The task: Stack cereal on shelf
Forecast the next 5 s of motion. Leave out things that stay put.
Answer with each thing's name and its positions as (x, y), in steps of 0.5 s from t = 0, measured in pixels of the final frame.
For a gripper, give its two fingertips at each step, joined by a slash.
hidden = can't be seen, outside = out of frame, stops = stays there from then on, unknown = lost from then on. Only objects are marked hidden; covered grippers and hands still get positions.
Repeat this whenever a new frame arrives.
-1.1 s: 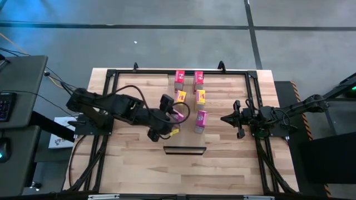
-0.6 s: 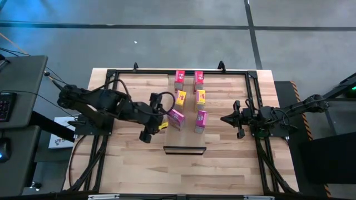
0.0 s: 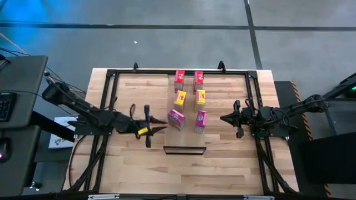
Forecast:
robot's left gripper: (168, 123)/(168, 126) (167, 122)/(167, 122) (169, 121)/(169, 121) (172, 116)/(172, 116) (172, 115)/(172, 115) (173, 113)/(173, 113) (174, 112)/(174, 112) (174, 112)/(174, 112) (165, 110)/(165, 110) (146, 111)/(146, 111) (142, 118)/(142, 118)

